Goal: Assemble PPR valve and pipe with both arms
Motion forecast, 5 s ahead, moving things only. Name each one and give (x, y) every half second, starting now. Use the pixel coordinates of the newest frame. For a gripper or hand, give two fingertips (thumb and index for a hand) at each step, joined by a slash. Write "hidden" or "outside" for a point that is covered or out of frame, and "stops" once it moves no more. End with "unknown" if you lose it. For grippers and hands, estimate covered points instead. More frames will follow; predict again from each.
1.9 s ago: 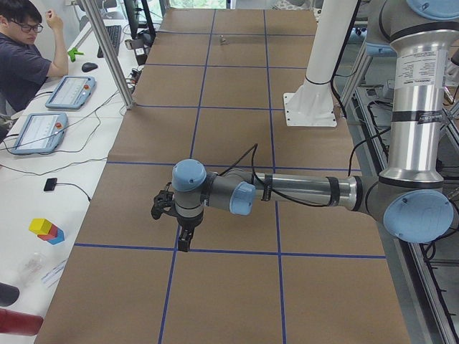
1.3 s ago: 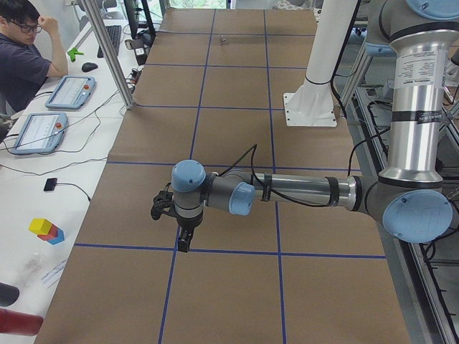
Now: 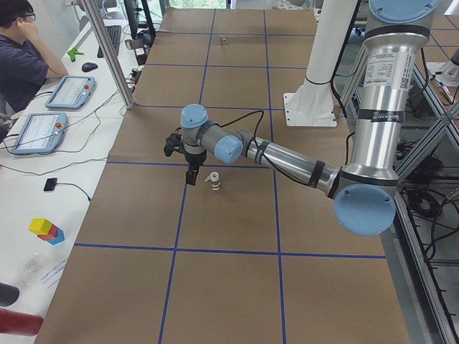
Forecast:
robot's left gripper: (192, 185)/(199, 167) (208, 179)/(212, 163) (211, 181)/(215, 164) (212, 184)/(216, 168) (213, 185)/(217, 170) (214, 185)/(218, 170) (214, 185)/(218, 171) (214, 185)/(218, 173) stops

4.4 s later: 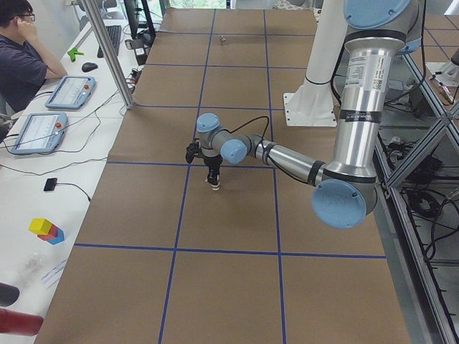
white PPR valve: (214, 181) (214, 181) (214, 181) (214, 167) (212, 144) (211, 123) (210, 113) (209, 104) (209, 99) stops
person's hand: (19, 23)/(16, 18) (20, 23)/(17, 18) (20, 23)/(17, 18) (22, 24)/(21, 19) (25, 26)/(26, 21) (28, 27)/(31, 23) stops
robot's left gripper: (215, 185)/(217, 175) (215, 185)/(217, 176) (215, 186)/(217, 177) (215, 183)/(217, 175) (217, 163)/(218, 155) (212, 116)/(212, 110) (210, 92)/(210, 88) (207, 98)/(207, 93) (210, 100)/(210, 95) stops

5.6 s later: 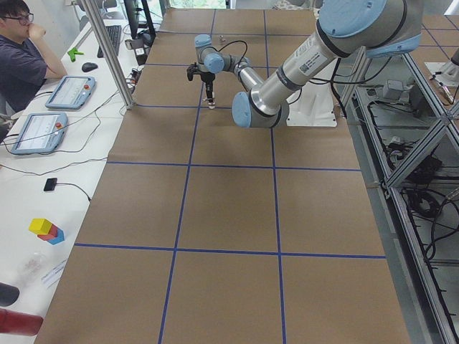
robot's left gripper: (211, 102)/(212, 96) (210, 101)/(211, 91) (204, 93)/(206, 82) (205, 106)/(208, 94) (207, 109)/(210, 96) (207, 115)/(211, 102) (206, 123)/(211, 110) stops
robot's right gripper: (227, 6)/(228, 1) (227, 6)/(228, 1) (223, 6)/(224, 0) (217, 15)/(218, 9) (218, 26)/(217, 20) (221, 35)/(219, 29) (222, 39)/(219, 33) (223, 41)/(220, 35) (223, 43)/(220, 37) stops

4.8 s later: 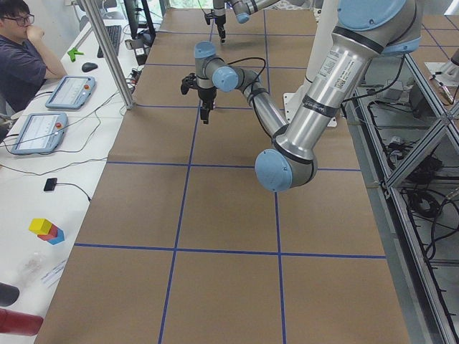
small metal pipe fitting: (222, 39) (222, 39) (222, 39) (222, 39) (222, 39) (222, 39) (218, 35) (212, 39) (206, 45) (202, 56) (202, 74)
robot's left gripper: (206, 124)/(211, 111) (206, 124)/(211, 111) (206, 124)/(211, 111) (206, 124)/(211, 111) (207, 124)/(211, 111) (207, 124)/(211, 111) (206, 124)/(211, 111) (200, 127)/(207, 114) (188, 145)/(197, 133) (186, 154)/(196, 141) (184, 158)/(194, 145)
robot's right gripper: (224, 43)/(221, 39) (223, 44)/(221, 40) (223, 44)/(221, 41) (223, 44)/(221, 41) (223, 44)/(221, 40) (223, 43)/(221, 41) (219, 38)/(219, 36) (206, 30)/(206, 28) (199, 37)/(200, 35) (202, 58)/(205, 56) (200, 75)/(203, 72)

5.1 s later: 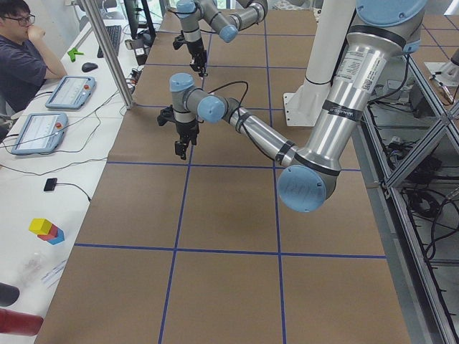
small metal pipe fitting: (202, 77) (207, 85) (208, 87) stops
robot's right gripper: (202, 77)/(204, 74) (208, 87)/(210, 83) (208, 89)/(210, 85) stops

